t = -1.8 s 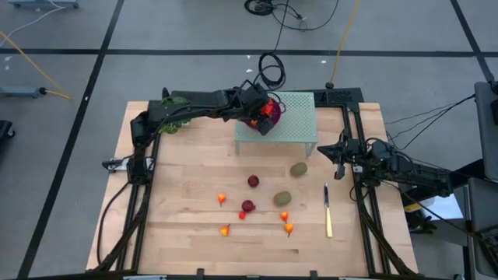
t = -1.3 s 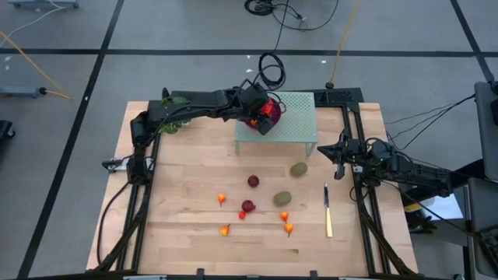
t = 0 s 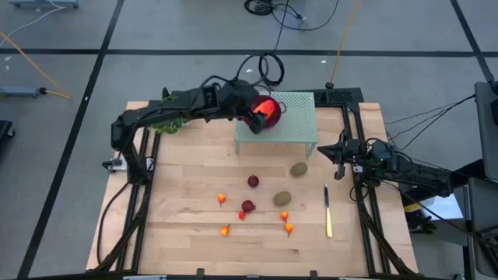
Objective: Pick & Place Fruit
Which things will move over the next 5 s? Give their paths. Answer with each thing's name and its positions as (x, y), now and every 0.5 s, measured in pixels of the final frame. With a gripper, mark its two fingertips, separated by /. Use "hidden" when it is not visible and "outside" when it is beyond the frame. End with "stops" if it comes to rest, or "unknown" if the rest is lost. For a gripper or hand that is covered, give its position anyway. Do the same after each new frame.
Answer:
robot's left gripper: (255, 102)/(266, 114) (258, 134)/(264, 143) (257, 166)/(259, 169) (256, 174)/(257, 175) (259, 190)/(260, 191) (261, 203)/(262, 205) (277, 184)/(280, 192) (280, 186)/(287, 201) (280, 186)/(287, 203) (284, 187)/(293, 205) (285, 183)/(294, 201)

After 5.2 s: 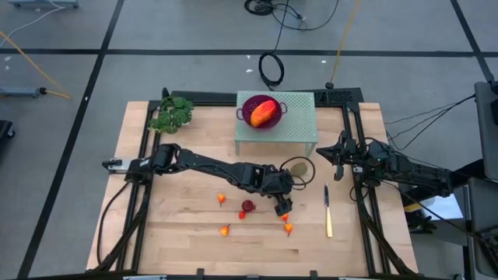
brown kiwi: (282, 198) (282, 198) hidden hidden hidden hidden hidden (270, 158) (265, 121) (261, 102) (262, 100)
robot's left gripper: (285, 183)/(292, 202) (283, 184)/(291, 202) (280, 183)/(287, 202) (278, 185)/(284, 203) (278, 187)/(283, 202) (280, 190)/(283, 200) (280, 175)/(285, 185) (269, 153)/(277, 163) (261, 116)/(268, 127) (256, 97)/(263, 107) (258, 97)/(265, 105)

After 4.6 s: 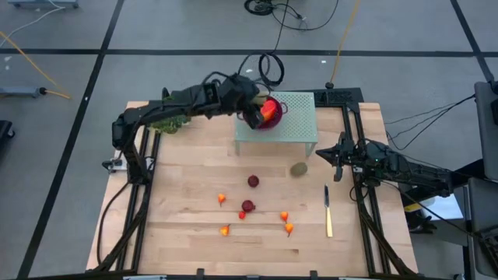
brown kiwi: (260, 98) (262, 101) (263, 102) (259, 101) (258, 102) (258, 102) (259, 102) (255, 107) (251, 112) stops

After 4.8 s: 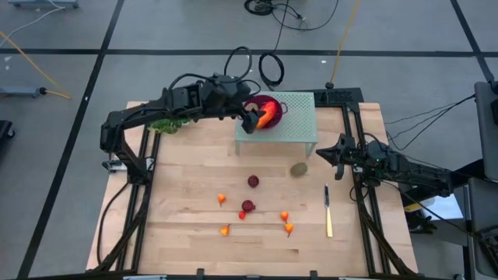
robot's left gripper: (254, 97)/(265, 111) (258, 105)/(266, 117) (257, 118)/(265, 131) (263, 136)/(269, 151) (269, 151)/(271, 166) (263, 145)/(263, 159) (229, 137)/(231, 151) (206, 141)/(206, 155) (194, 146)/(193, 160) (187, 146)/(186, 159) (184, 146)/(182, 160)
robot's right gripper: (316, 151)/(316, 151) (316, 151)/(316, 151) (316, 152)/(316, 152) (316, 154)/(316, 154) (316, 155)/(316, 155) (316, 156)/(316, 156) (314, 156)/(314, 156) (309, 153)/(309, 153) (302, 152)/(302, 152) (291, 163)/(291, 163) (291, 176)/(291, 176)

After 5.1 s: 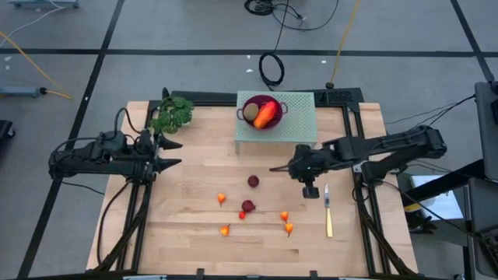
robot's right gripper: (293, 178)/(293, 178) (298, 179)/(298, 179) (301, 172)/(300, 171) (302, 179)/(301, 170) (301, 178)/(300, 165) (301, 178)/(298, 163) (300, 178)/(298, 164) (300, 178)/(299, 164) (300, 179)/(299, 165) (300, 179)/(299, 165) (281, 177)/(281, 163)

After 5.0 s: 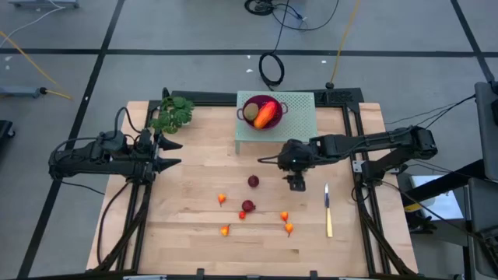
robot's right gripper: (282, 177)/(282, 163) (286, 178)/(283, 163) (294, 179)/(290, 165) (301, 180)/(297, 167) (299, 174)/(296, 161) (299, 174)/(295, 161) (299, 174)/(295, 161) (301, 178)/(297, 165) (301, 174)/(298, 161) (300, 176)/(297, 163) (302, 178)/(299, 165)

